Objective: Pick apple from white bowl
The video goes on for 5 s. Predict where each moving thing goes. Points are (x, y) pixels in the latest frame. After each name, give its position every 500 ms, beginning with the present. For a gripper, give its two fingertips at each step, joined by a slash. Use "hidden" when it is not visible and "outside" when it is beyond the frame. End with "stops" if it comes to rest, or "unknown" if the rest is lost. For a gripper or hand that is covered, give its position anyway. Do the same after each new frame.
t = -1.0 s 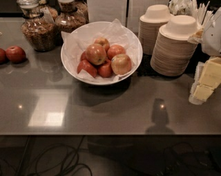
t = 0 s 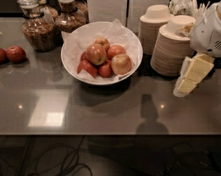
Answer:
robot gripper with yellow fingers: (178, 94)/(177, 33) (167, 87)/(166, 29) (156, 81)/(155, 24) (144, 76)/(145, 22) (121, 66)/(123, 17) (112, 64)/(112, 20) (108, 66)/(108, 24) (104, 68)/(104, 27) (100, 70)/(98, 30) (97, 66)/(95, 37) (94, 62)/(93, 43)

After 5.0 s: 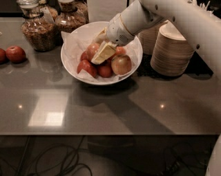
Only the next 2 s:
red-yellow apple: (96, 53) (96, 53) (96, 54) (97, 48) (101, 35)
robot gripper with yellow fingers: (94, 62)/(93, 43) (94, 62)/(93, 44) (94, 63)/(93, 44) (95, 57)/(95, 38) (99, 46)/(98, 24)

